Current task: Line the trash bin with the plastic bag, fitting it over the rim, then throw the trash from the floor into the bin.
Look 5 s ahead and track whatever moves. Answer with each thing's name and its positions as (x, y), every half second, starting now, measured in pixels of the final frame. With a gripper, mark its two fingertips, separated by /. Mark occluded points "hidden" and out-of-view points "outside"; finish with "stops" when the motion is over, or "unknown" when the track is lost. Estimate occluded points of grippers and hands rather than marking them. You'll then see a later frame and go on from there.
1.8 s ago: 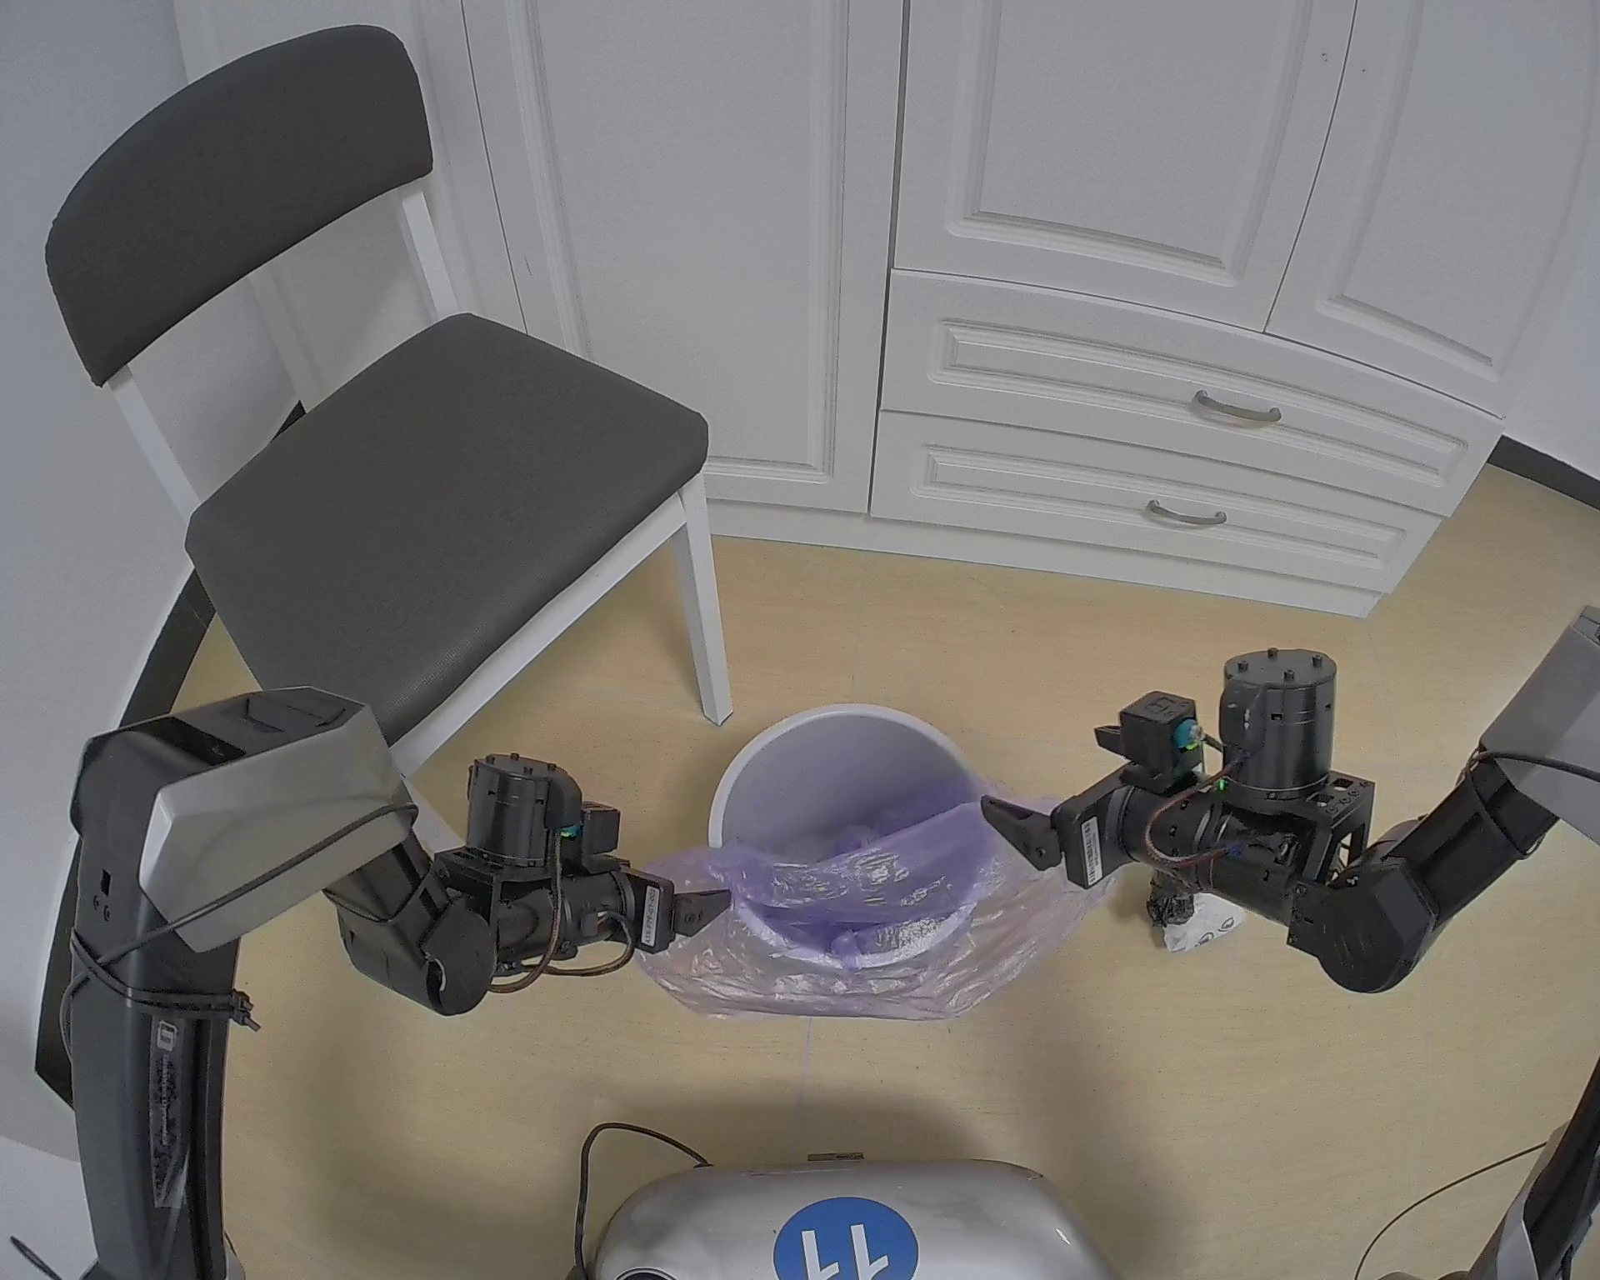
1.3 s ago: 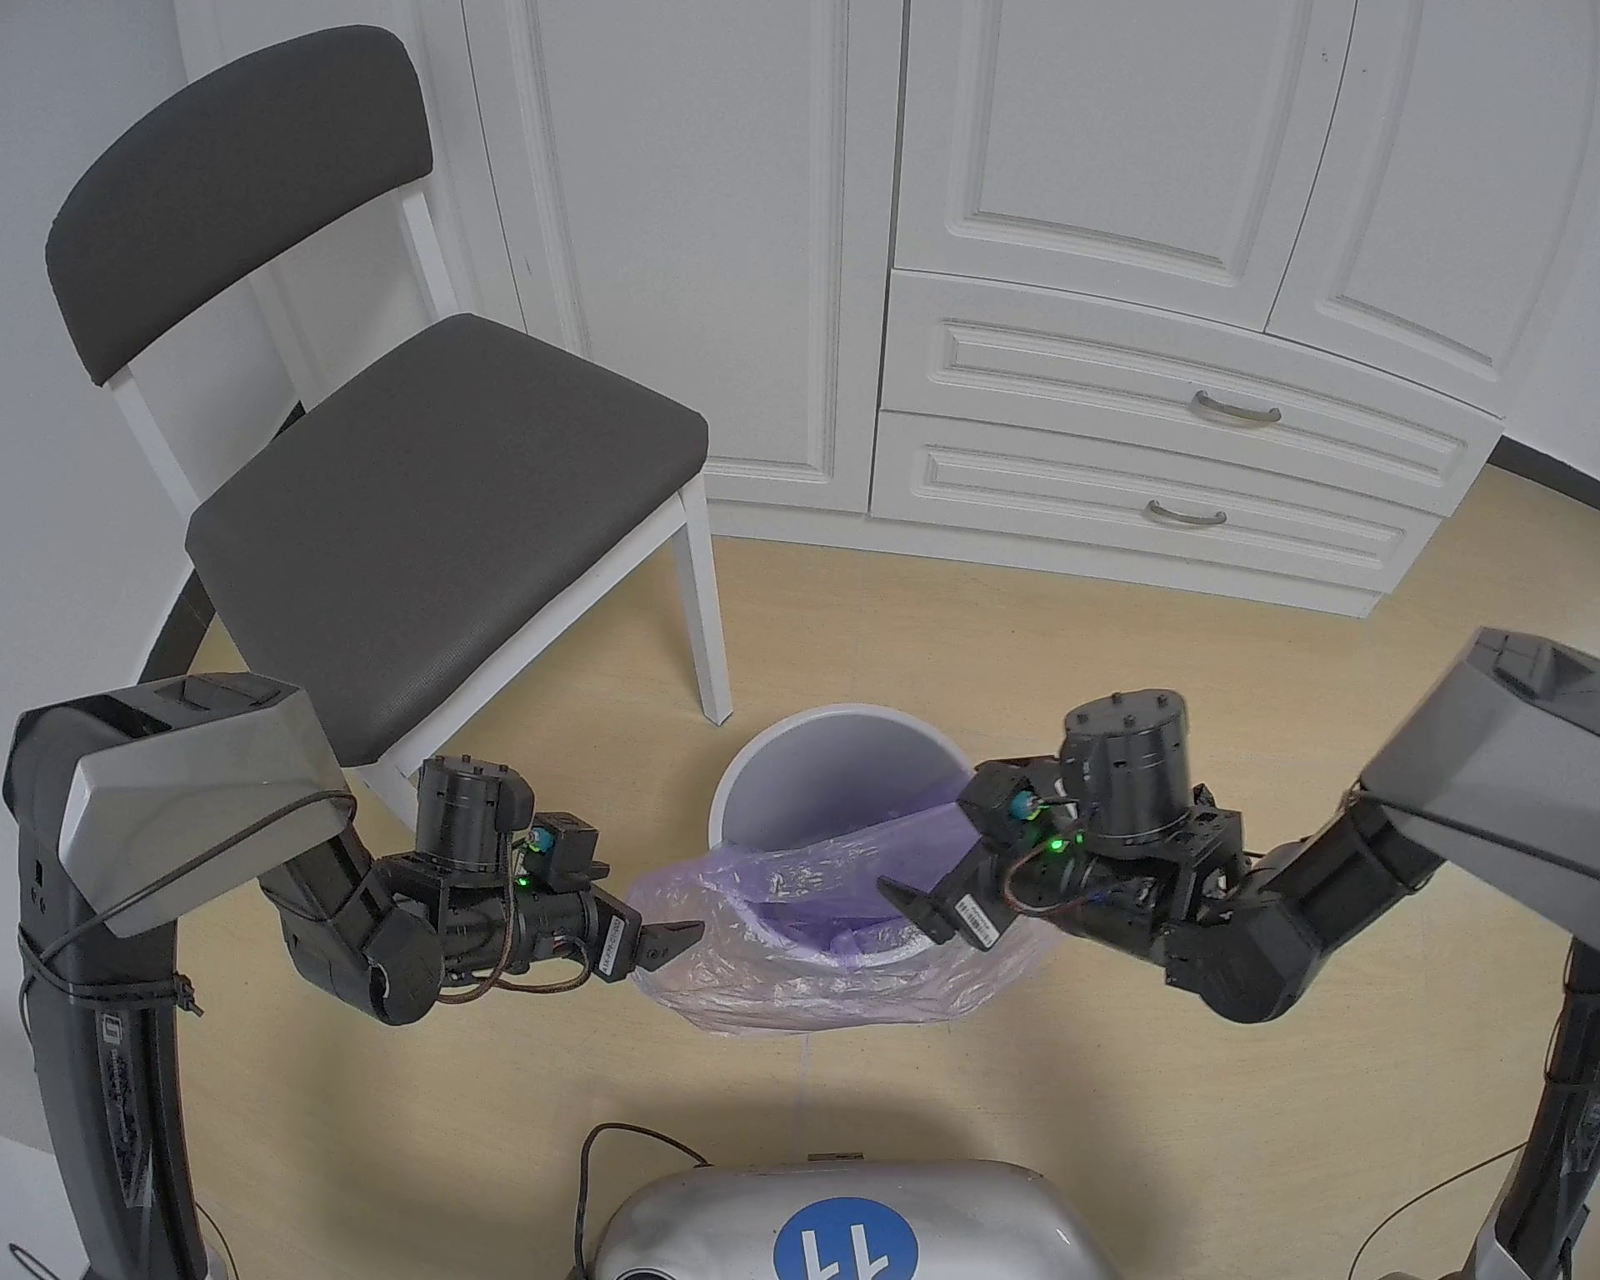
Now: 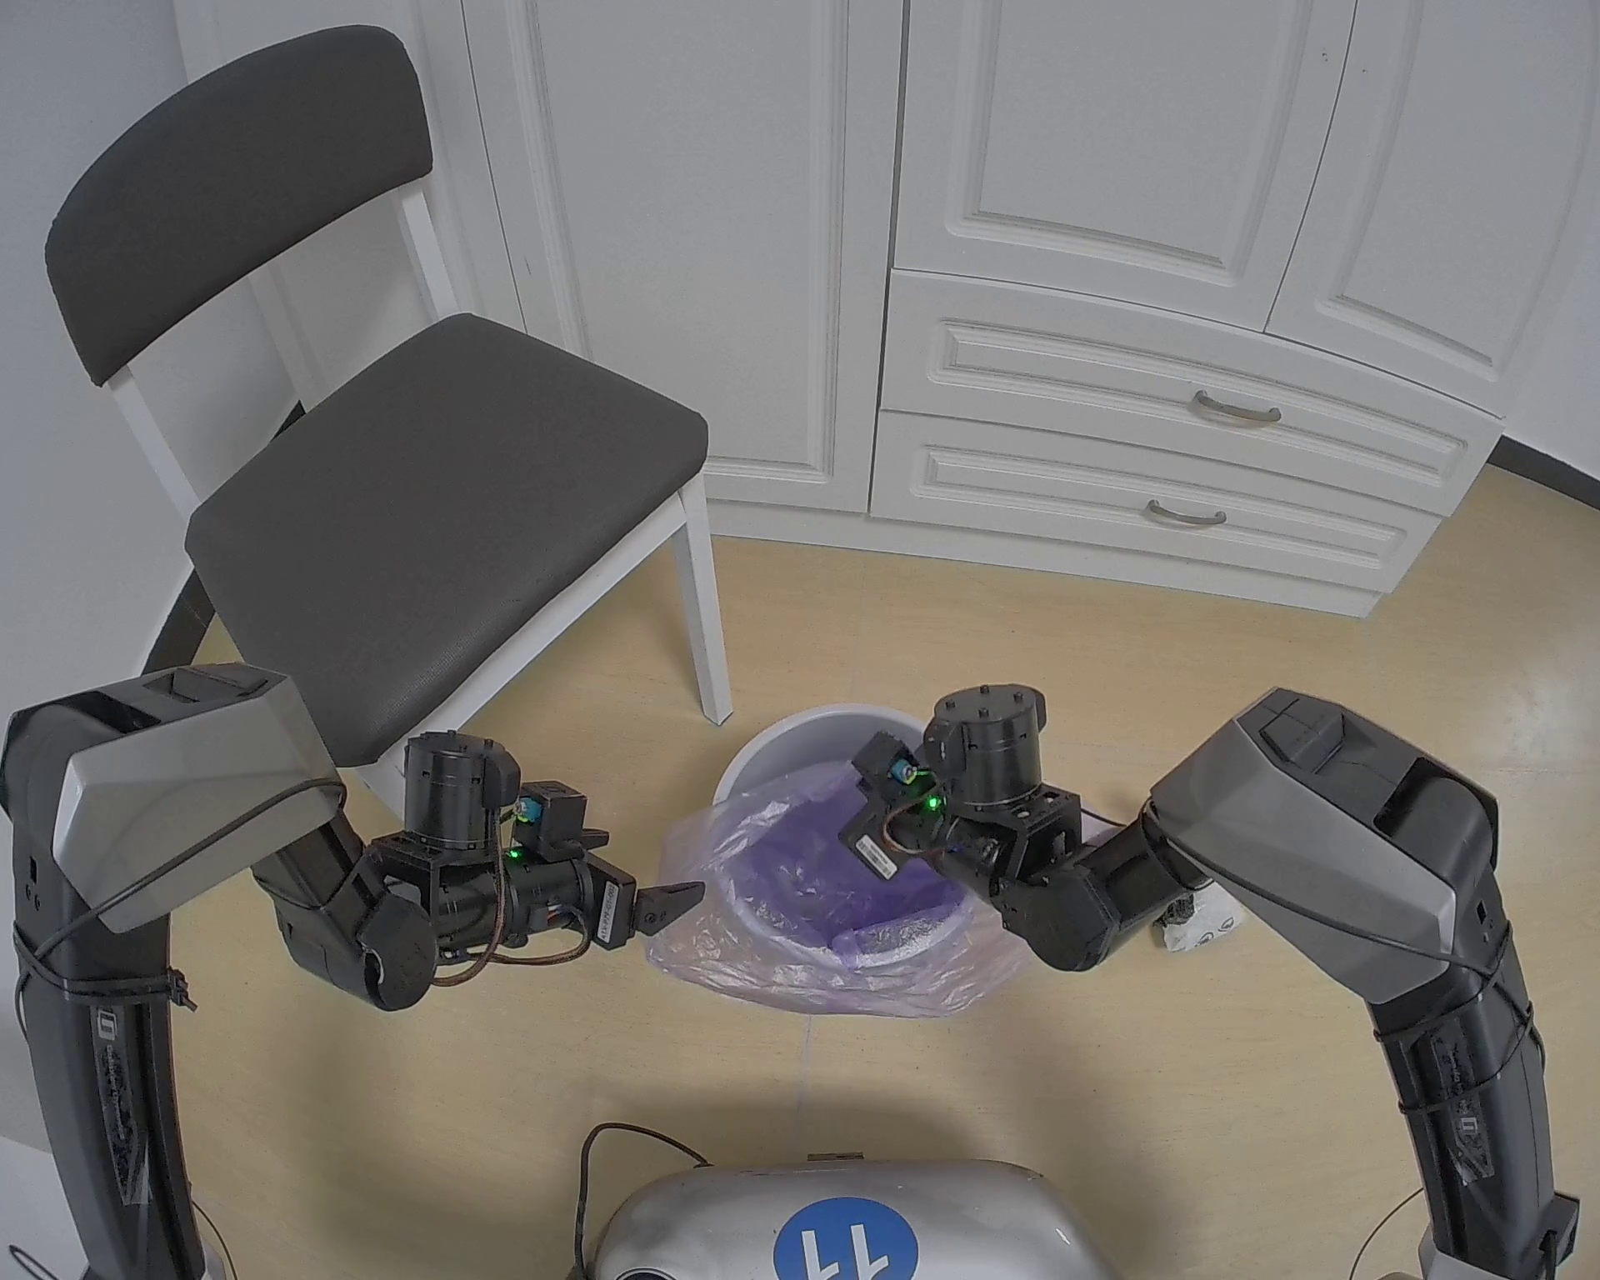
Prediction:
white round trash bin: (850, 838) (850, 838) (850, 838) (850, 838) (850, 838) (850, 838) (850, 838) (850, 838) (850, 838) (850, 838) (823, 856)
translucent purple plastic bag: (863, 893) (869, 847) (868, 840) (865, 844) (863, 847) (862, 847) (861, 842) (865, 827) (865, 824) (859, 840) (832, 865)
robot's left gripper: (606, 837)/(698, 886) (609, 824)/(702, 871) (610, 822)/(703, 870) (612, 811)/(709, 858) (633, 779)/(739, 800) (626, 771)/(732, 786) (607, 735)/(712, 739) (595, 726)/(699, 724) (588, 719)/(687, 710) (581, 761)/(679, 753) (565, 753)/(666, 746)
robot's right gripper: (857, 770)/(861, 765) (840, 656)/(845, 653) (774, 666)/(829, 632) (808, 768)/(904, 688) (948, 782)/(1058, 744) (963, 755)/(1069, 740) (979, 714)/(1082, 712) (986, 662)/(1084, 676) (975, 681)/(1070, 696) (985, 708)/(1078, 721) (963, 761)/(1060, 766)

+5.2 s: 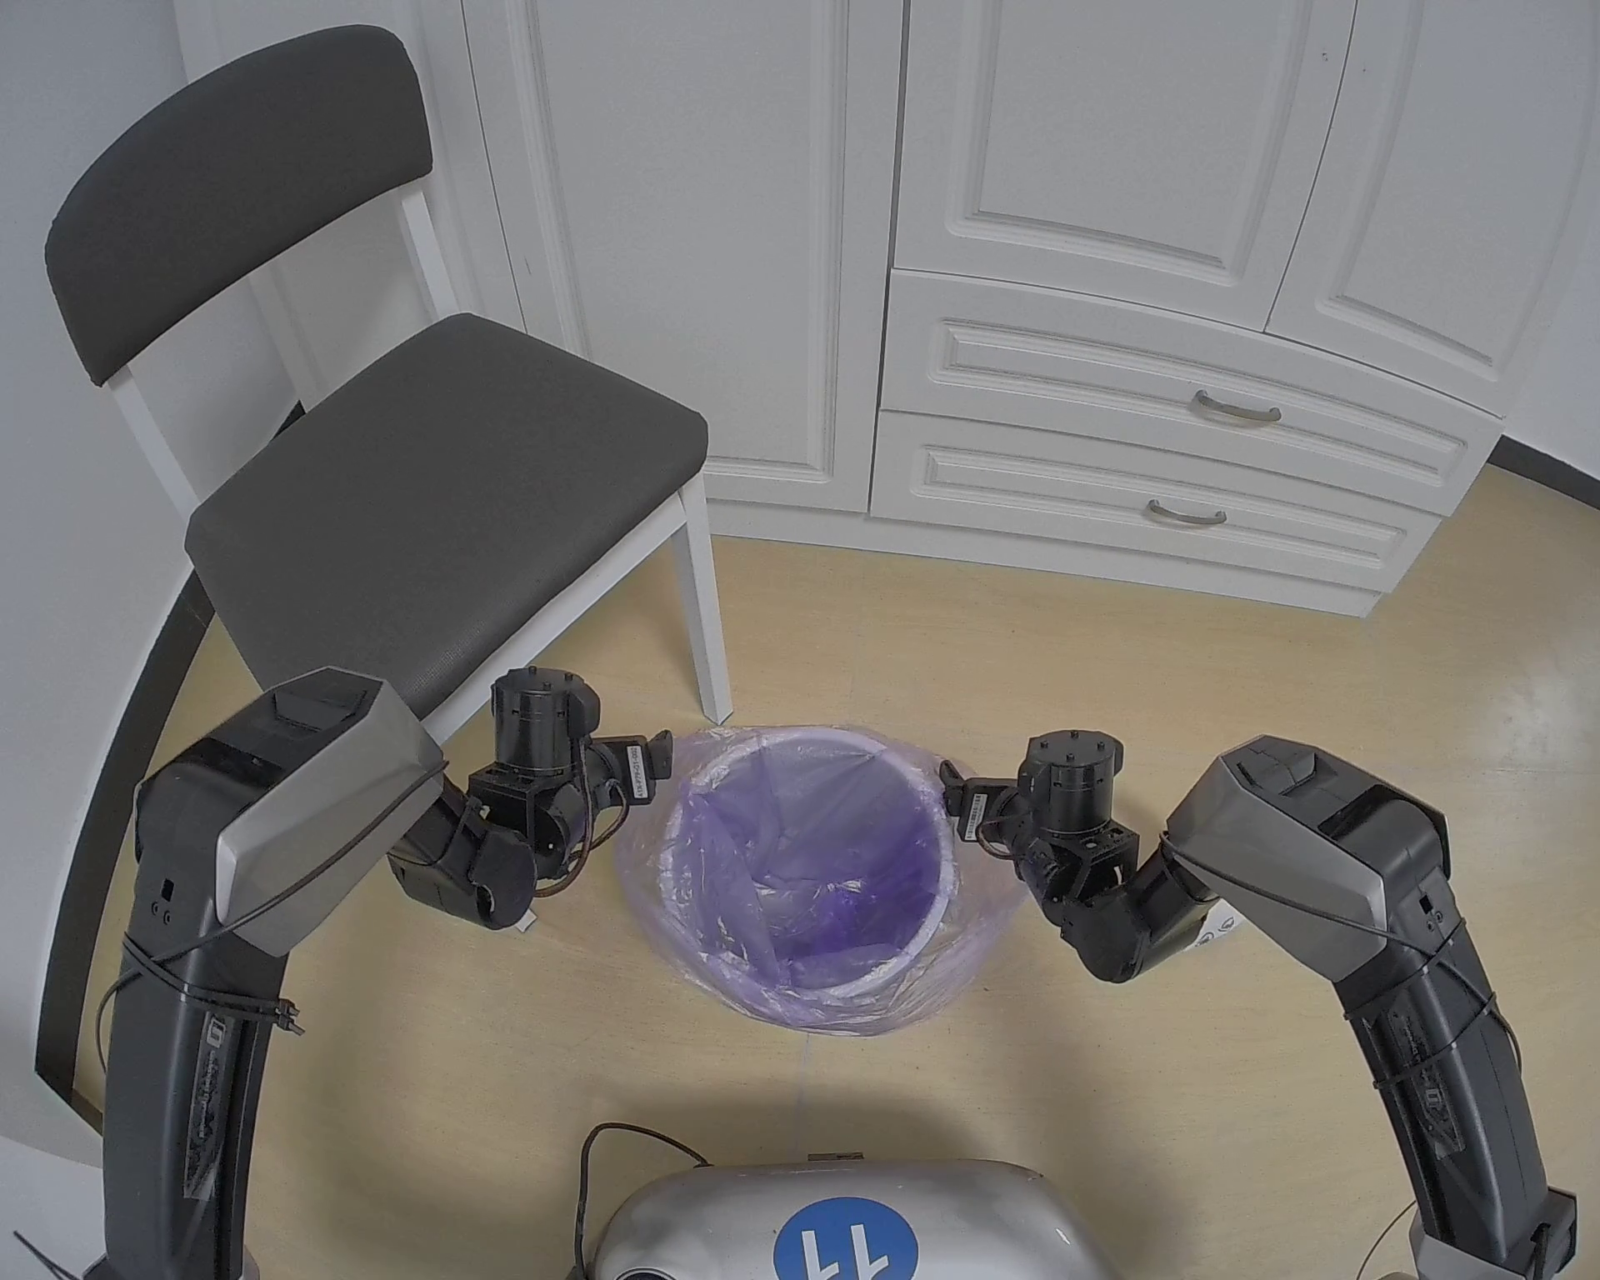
robot's left gripper: (560, 742)/(663, 735) (582, 786)/(689, 803) (646, 822)/(760, 854) (603, 862)/(708, 919) (594, 874)/(696, 932) (599, 879)/(697, 931) (589, 878)/(686, 924) (587, 863)/(686, 908) stops
robot's right gripper: (952, 767)/(1049, 771) (981, 773)/(1083, 763) (995, 779)/(1098, 762) (1001, 786)/(1104, 766) (1008, 802)/(1109, 778) (1011, 811)/(1111, 785) (1013, 823)/(1113, 797) (1013, 842)/(1113, 813) (998, 859)/(1097, 828) (988, 921)/(1082, 895) (989, 888)/(1082, 886)

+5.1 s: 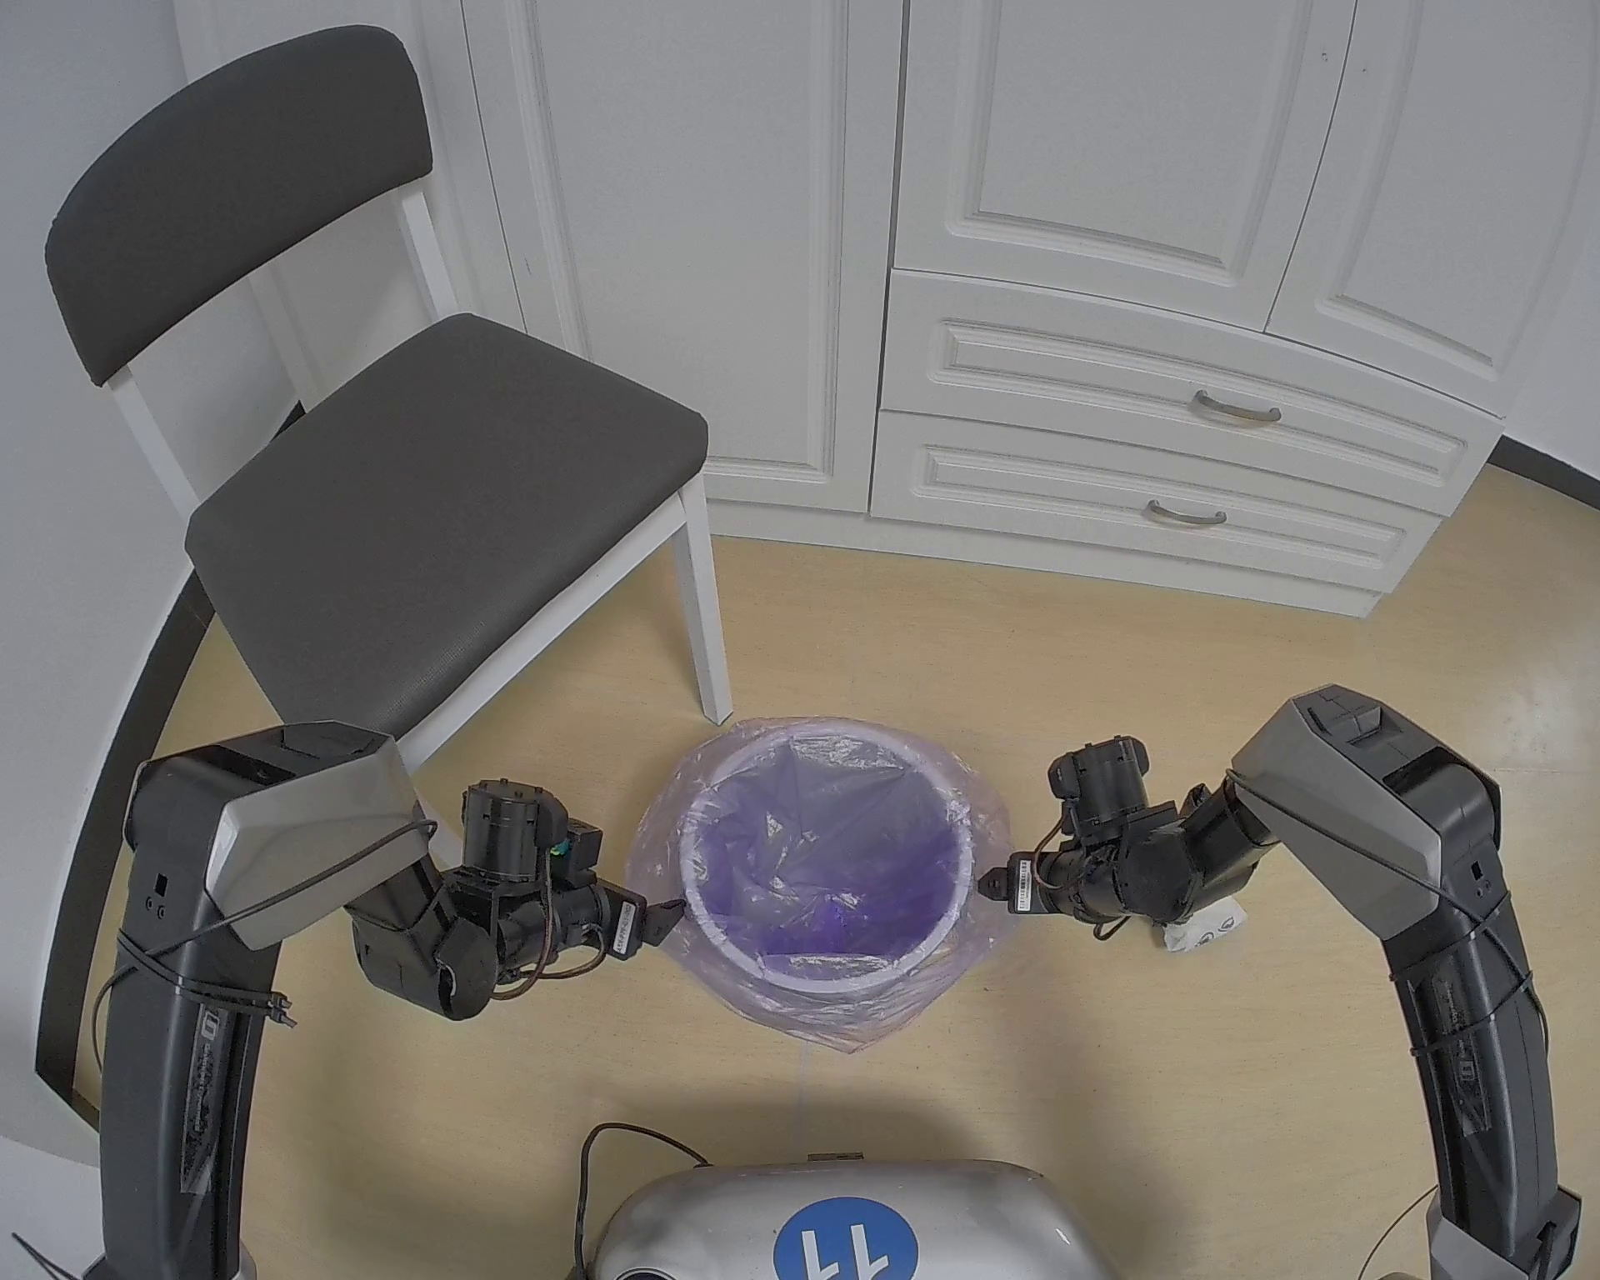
robot's left gripper: (585, 864)/(679, 902) (568, 838)/(660, 879) (547, 814)/(642, 846) (586, 806)/(678, 823) (603, 823)/(695, 836) (560, 840)/(658, 854) (544, 841)/(645, 856) (520, 845)/(623, 859) (507, 843)/(612, 862) (494, 824)/(601, 845) (497, 837)/(603, 858)
robot's right gripper: (988, 887)/(1081, 887) (1006, 869)/(1101, 860) (1011, 854)/(1107, 846) (1021, 831)/(1116, 826) (1008, 812)/(1102, 807) (974, 839)/(1067, 831) (962, 860)/(1051, 848) (947, 852)/(1035, 847) (966, 795)/(1055, 793) (986, 829)/(1068, 823) (973, 855)/(1052, 850)

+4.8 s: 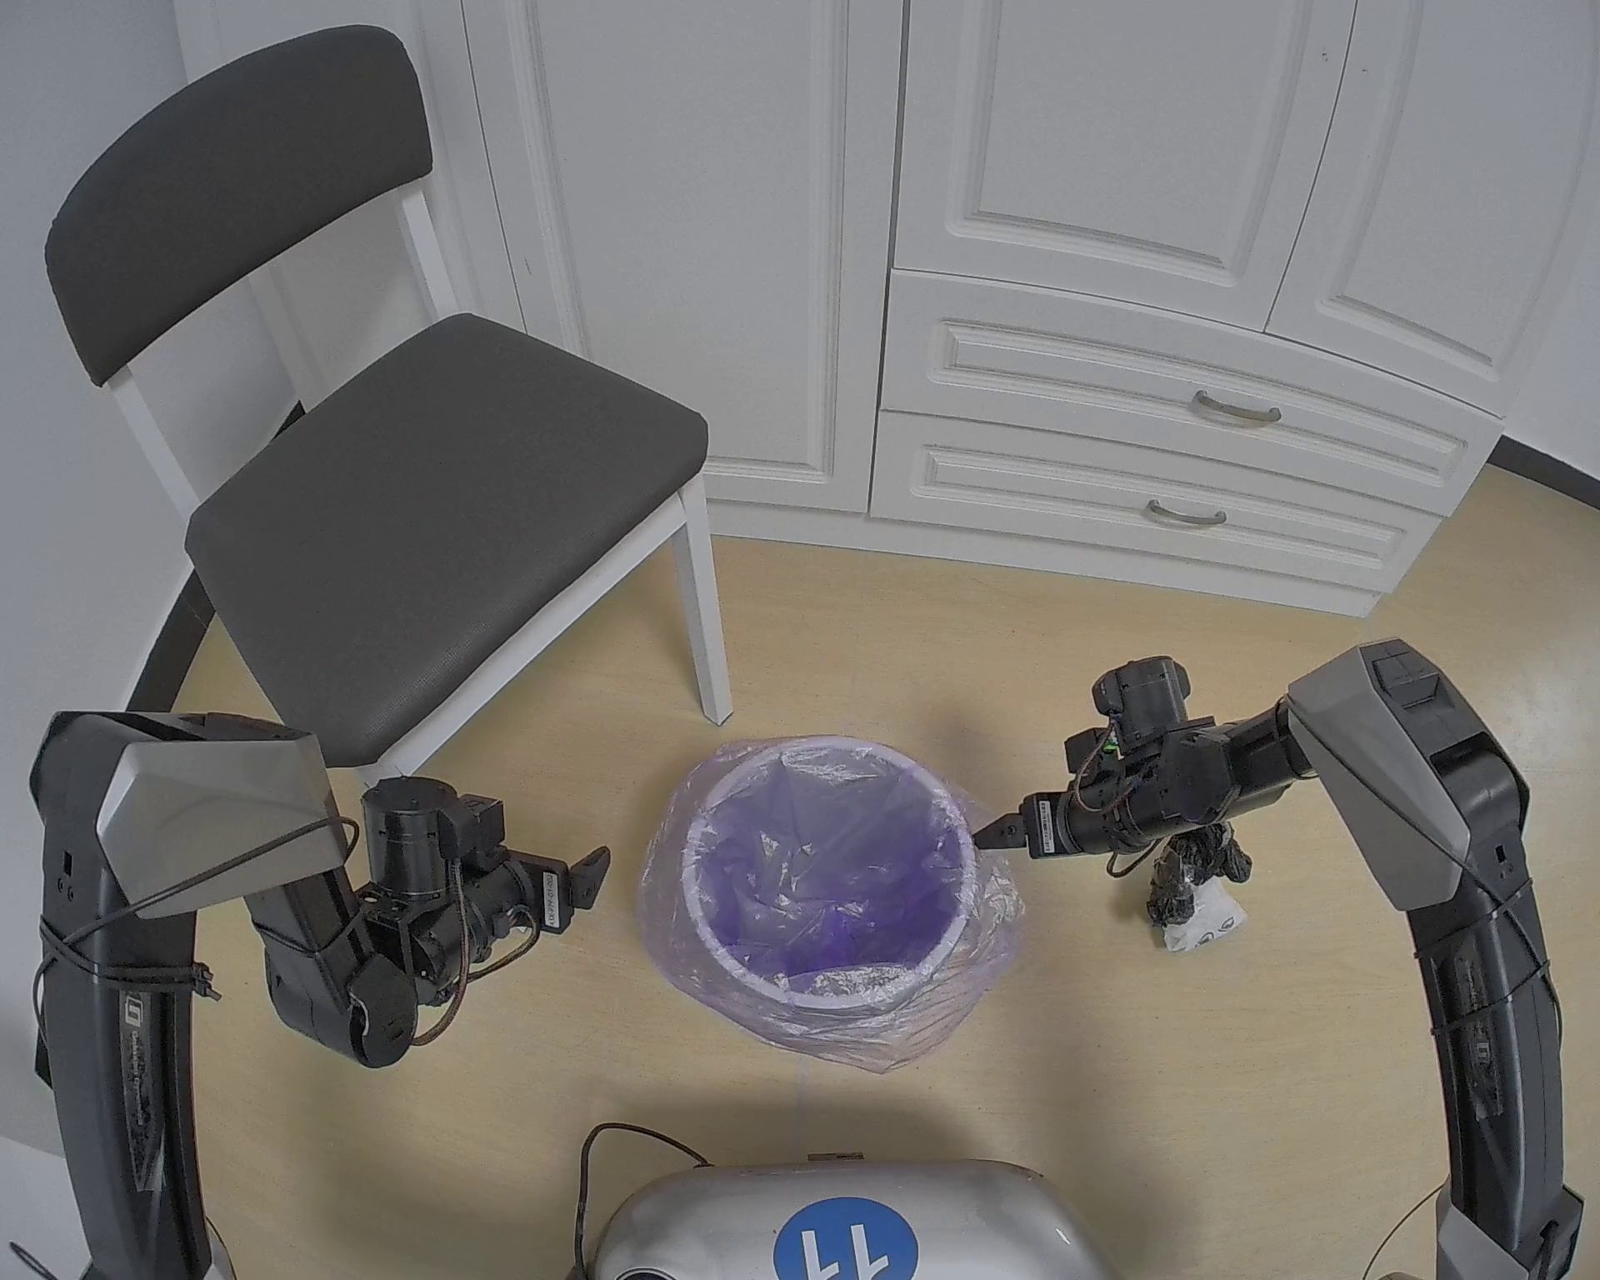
robot's left gripper: (496, 830)/(602, 851) (499, 862)/(604, 884) (545, 853)/(648, 878) (582, 799)/(675, 819) (597, 788)/(683, 807) (609, 790)/(696, 810) (563, 817)/(654, 841) (526, 848)/(625, 877) (509, 879)/(618, 925) (461, 869)/(589, 929) (374, 807)/(511, 881)
robot's right gripper: (979, 845)/(1059, 840) (976, 854)/(1054, 852) (1002, 841)/(1077, 847) (1002, 849)/(1077, 855) (1000, 852)/(1075, 858) (997, 864)/(1072, 869) (984, 881)/(1061, 883) (995, 885)/(1075, 881) (1054, 836)/(1135, 819) (1130, 846)/(1224, 808) (1231, 744)/(1331, 695)

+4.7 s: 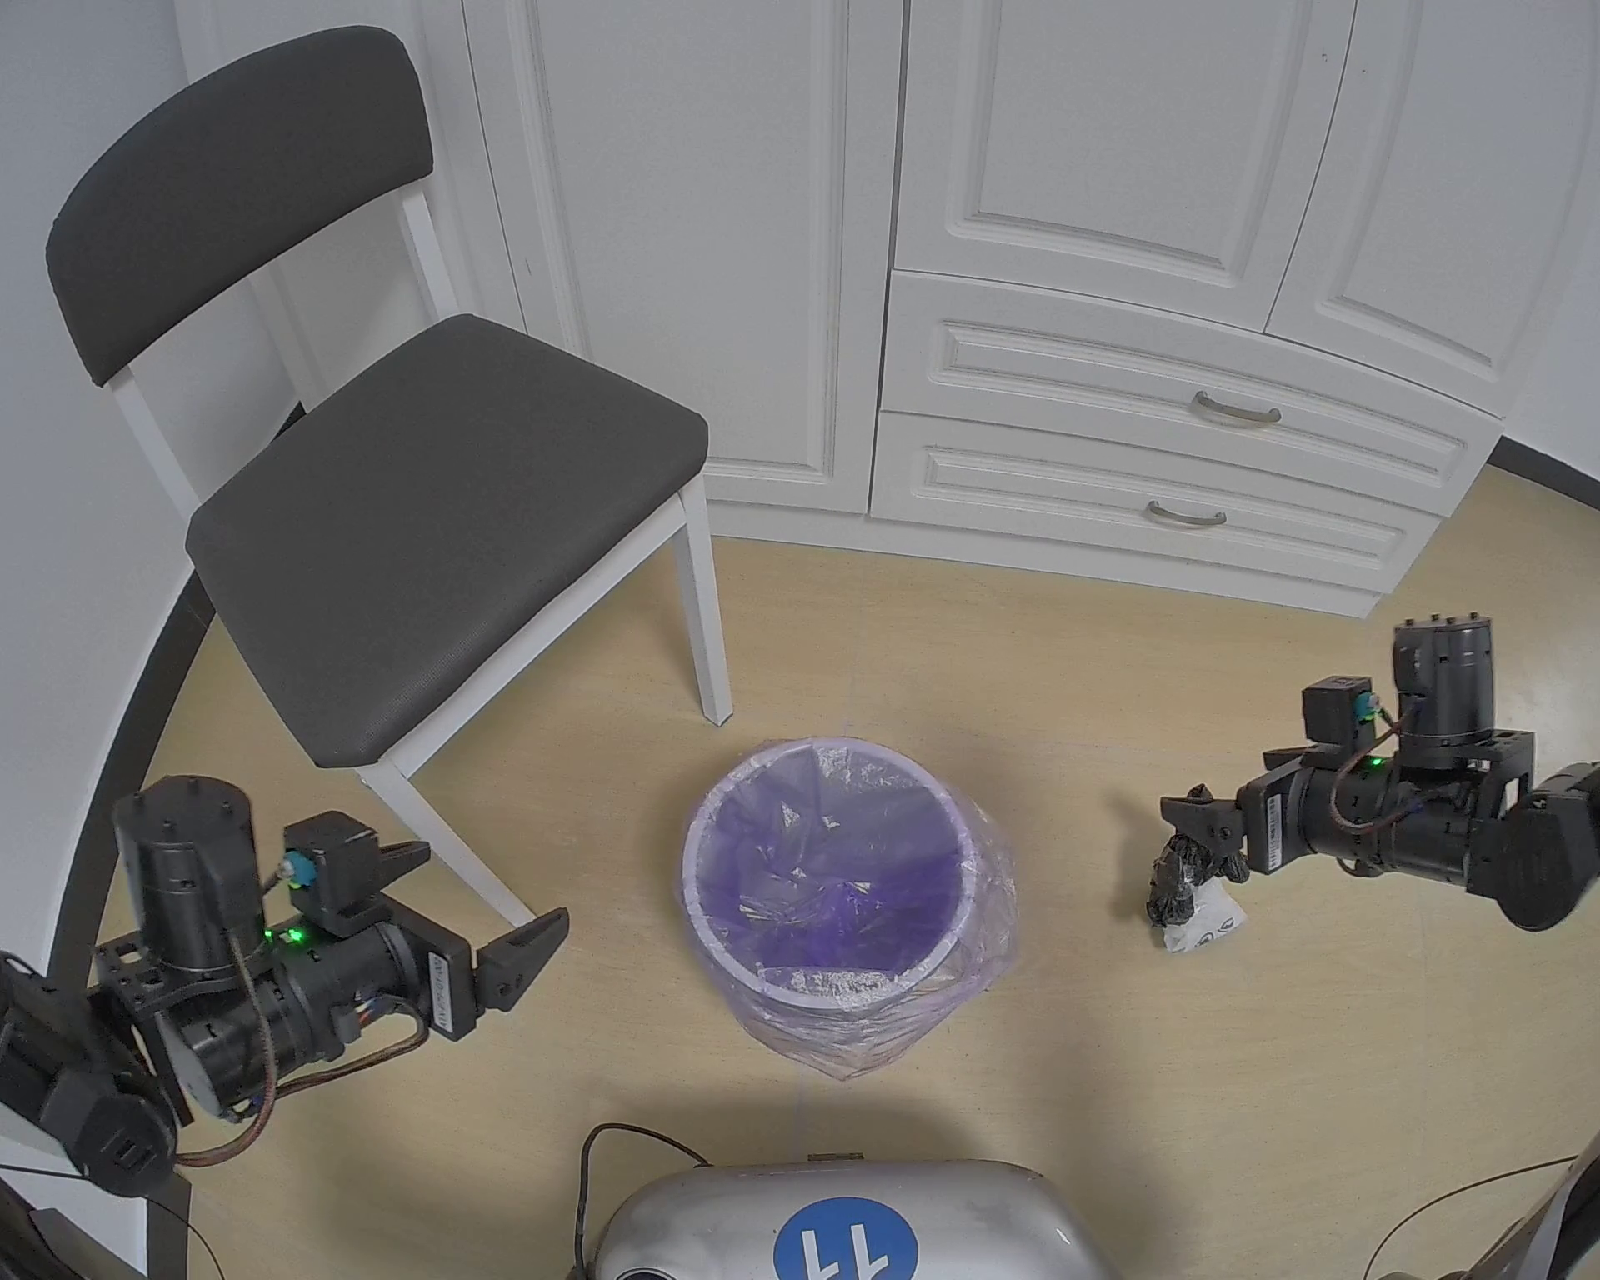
white round trash bin: (830, 872) (830, 872) (830, 872) (830, 872) (830, 872) (830, 872) (830, 872) (830, 872) (812, 803) stops
translucent purple plastic bag: (845, 900) (845, 900) (845, 900) (845, 900) (845, 900) (845, 900) (845, 900) (843, 898) (817, 823) (817, 808) (819, 809)
robot's left gripper: (427, 852)/(561, 915) (342, 759)/(480, 834) (330, 873)/(459, 923) (355, 866)/(487, 918) (365, 907)/(487, 973) stops
robot's right gripper: (1170, 807)/(1268, 762) (1262, 712)/(1362, 664) (1302, 791)/(1400, 728) (1120, 922)/(1232, 846) (927, 1065)/(1042, 980) (882, 1085)/(1000, 1017) (862, 1062)/(974, 1001) (891, 1011)/(1001, 965) (908, 913)/(1018, 883) (927, 885)/(1038, 867) (874, 946)/(990, 917)

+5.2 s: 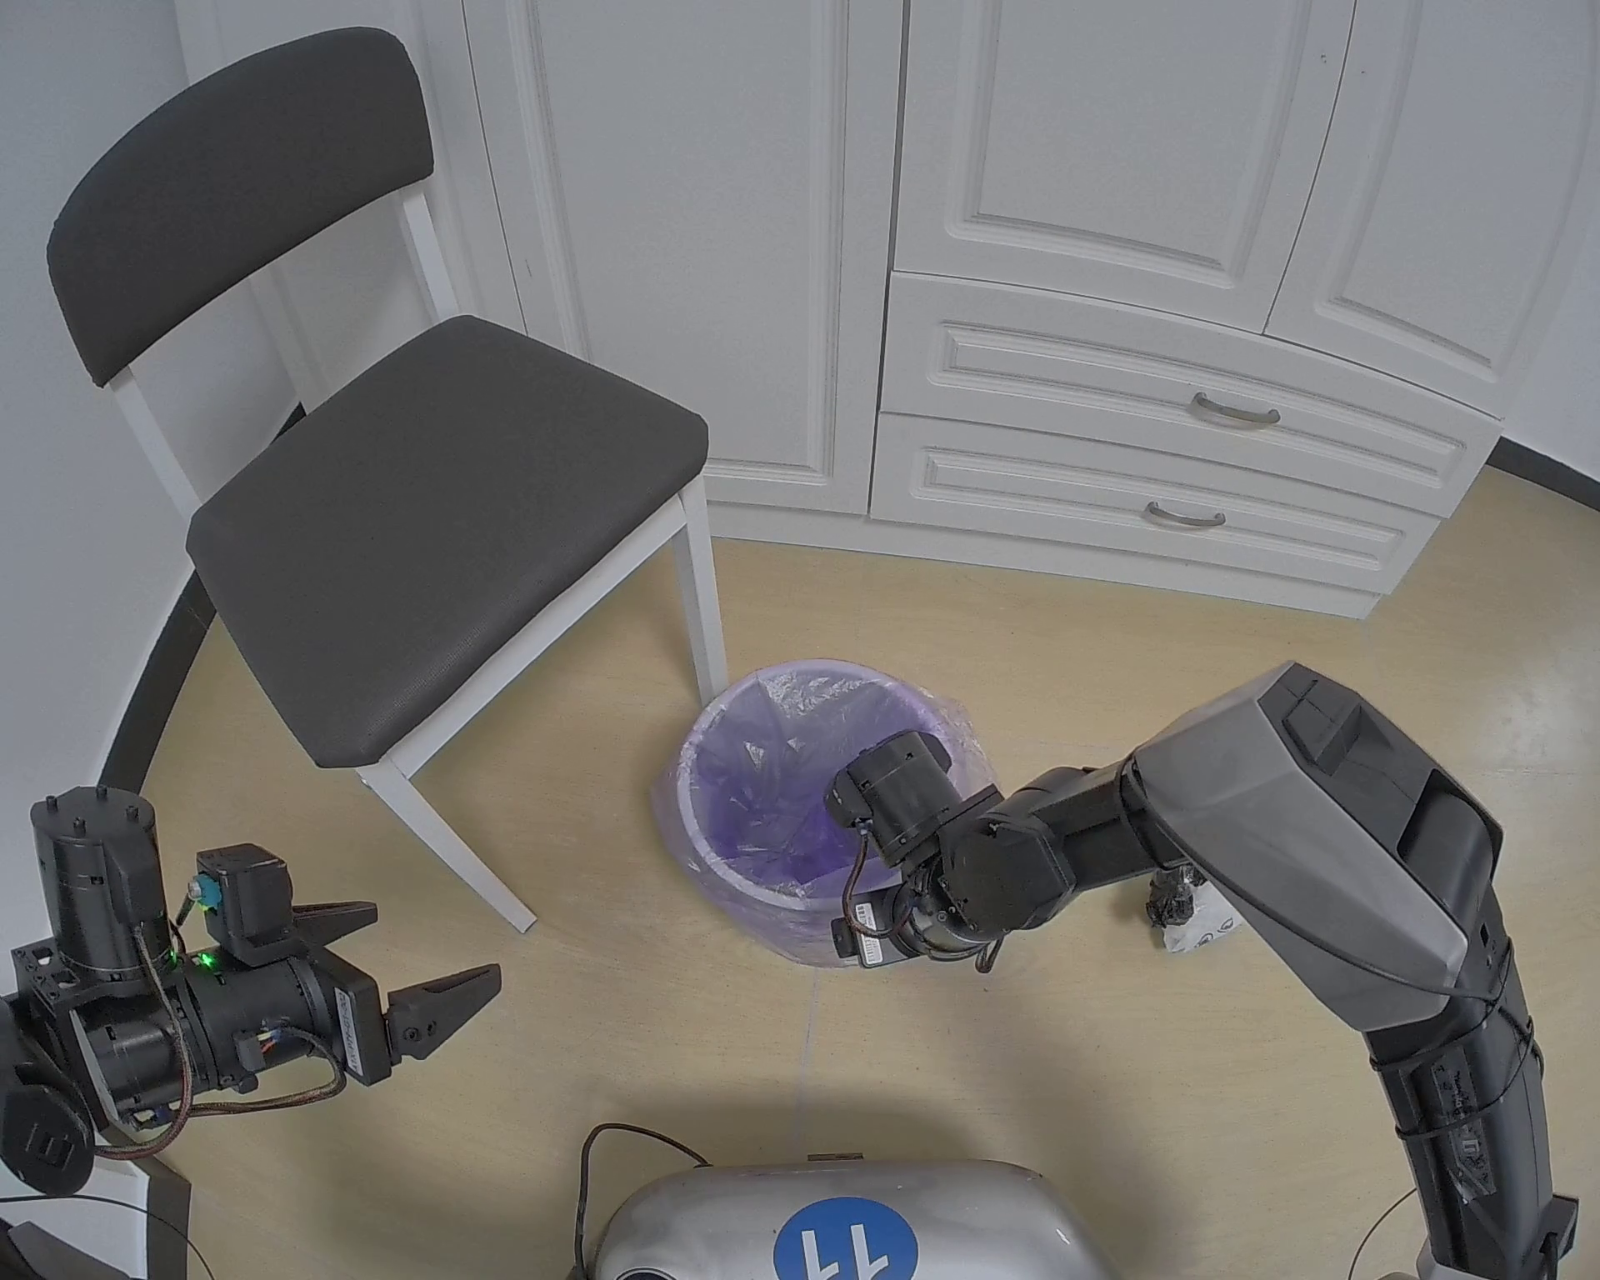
white round trash bin: (815, 792) (815, 785) (820, 785) (823, 780) (823, 780) (823, 780) (823, 780) (841, 789) (850, 786) stops
translucent purple plastic bag: (820, 810) (820, 805) (817, 803) (824, 797) (829, 796) (831, 797) (830, 797) (841, 804) (848, 800) stops
robot's left gripper: (374, 911)/(493, 970) (381, 919)/(500, 978) (389, 909)/(508, 968) (394, 918)/(513, 977) (405, 929)/(525, 993) (415, 930)/(536, 999) stops
robot's right gripper: (853, 939)/(969, 911) (862, 908)/(972, 885) (907, 902)/(1007, 876) (955, 903)/(1048, 877) (992, 903)/(1086, 877) (998, 854)/(1105, 821) (919, 765)/(1030, 743) (933, 828)/(1037, 794) (958, 869)/(1064, 821) (919, 879)/(1027, 826) (920, 784)/(1030, 750)

